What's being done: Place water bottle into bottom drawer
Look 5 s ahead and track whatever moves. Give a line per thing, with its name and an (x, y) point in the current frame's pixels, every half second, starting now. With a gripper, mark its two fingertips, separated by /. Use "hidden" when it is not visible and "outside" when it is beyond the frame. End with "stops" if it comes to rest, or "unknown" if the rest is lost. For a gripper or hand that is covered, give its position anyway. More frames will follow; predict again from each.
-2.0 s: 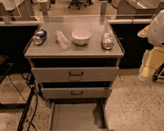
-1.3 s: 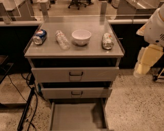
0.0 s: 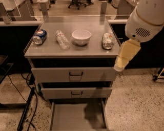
white robot gripper with yellow fingers: (117, 70)/(129, 30) (104, 63)/(117, 28) (100, 62)/(114, 28) (94, 58)/(109, 27) (88, 54)/(107, 25) (79, 49)/(103, 24) (74, 47)/(100, 25) (65, 44)/(92, 26) (59, 42)/(87, 27) (58, 41)/(85, 28) (53, 39)/(80, 28)

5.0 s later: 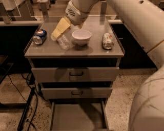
white robot gripper with yellow fingers: (53, 39)/(80, 28) (52, 39)/(80, 28) (47, 37)/(75, 27) (46, 36)/(74, 26) (44, 36)/(71, 27) (43, 36)/(69, 28) (44, 37)/(70, 30) (46, 37)/(71, 31) (47, 38)/(71, 32) (45, 39)/(70, 35) (45, 38)/(70, 34)

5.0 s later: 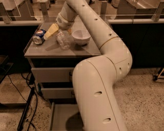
clear plastic water bottle: (63, 40) (63, 40) (63, 40) (63, 40) (63, 40) (60, 40) (58, 40) (58, 37) (58, 34) (58, 34) (57, 40)
white robot gripper with yellow fingers: (45, 38)/(70, 34) (46, 39)/(71, 35) (47, 40)/(71, 36) (47, 41)/(71, 36) (47, 42)/(71, 37) (52, 44)/(66, 40) (55, 44)/(64, 39) (55, 41)/(64, 37) (55, 38)/(64, 34) (55, 38)/(64, 34) (55, 45)/(63, 41)

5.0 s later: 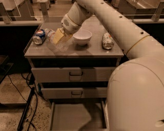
clear plastic water bottle: (57, 40) (57, 44) (59, 51) (60, 53) (61, 55) (63, 61) (64, 74) (64, 81) (64, 85) (64, 92) (65, 99)
white robot gripper with yellow fingers: (55, 45)/(63, 41) (56, 48)/(64, 45) (56, 56)/(65, 52) (58, 58)/(66, 54) (59, 61)/(67, 56) (60, 67)/(68, 62) (61, 80)/(69, 76) (61, 86)/(69, 83) (61, 91)/(69, 87) (61, 97)/(69, 94) (62, 104)/(70, 101)

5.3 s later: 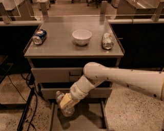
clear plastic water bottle: (65, 104) (65, 107) (66, 110) (66, 114) (66, 117) (66, 119) (68, 120) stops
white robot gripper with yellow fingers: (62, 108)/(70, 105) (63, 111)/(70, 108) (63, 113)/(70, 111) (63, 117)/(70, 116) (64, 119)/(70, 119) (64, 121)/(70, 121) (65, 121)/(71, 122) (66, 121)/(72, 122) (66, 120)/(72, 121) stops

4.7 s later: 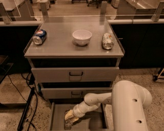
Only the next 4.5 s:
clear plastic water bottle: (69, 119) (68, 120) (68, 120) (70, 119) (72, 119) (72, 119) (74, 119) (74, 119) (74, 118) (75, 117)
white robot gripper with yellow fingers: (65, 119)/(71, 121) (65, 120)/(71, 122) (65, 120)/(71, 122) (67, 119)/(73, 122) (69, 118)/(74, 122) (70, 118)/(75, 122) (71, 117)/(76, 123) (71, 117)/(76, 122) (71, 116)/(76, 121) (72, 115)/(76, 120)

